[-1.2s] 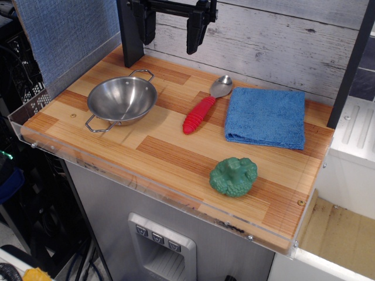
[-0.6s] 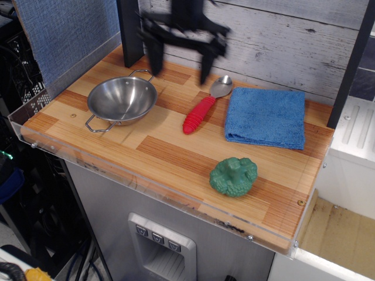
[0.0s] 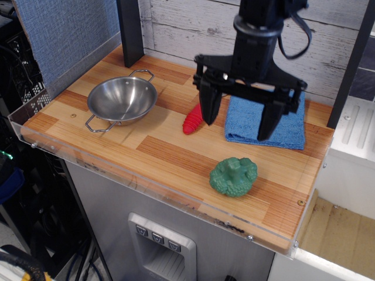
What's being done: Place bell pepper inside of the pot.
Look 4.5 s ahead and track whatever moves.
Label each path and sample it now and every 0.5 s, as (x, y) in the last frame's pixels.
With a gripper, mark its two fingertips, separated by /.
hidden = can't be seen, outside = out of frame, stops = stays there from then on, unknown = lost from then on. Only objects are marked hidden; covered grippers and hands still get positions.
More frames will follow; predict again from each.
green toy broccoli: (233, 176) (233, 176) (233, 176) (231, 175) (220, 149) (185, 93) (129, 76) (119, 91) (125, 101) (129, 101)
black robot gripper: (209, 124)/(262, 140) (205, 150)/(254, 167) (204, 168)/(246, 184) (209, 173)/(237, 183) (202, 151)/(222, 158) (166, 94)/(184, 99) (112, 77)/(129, 81) (103, 91)/(120, 95) (112, 102)/(129, 105) (98, 69)/(135, 75)

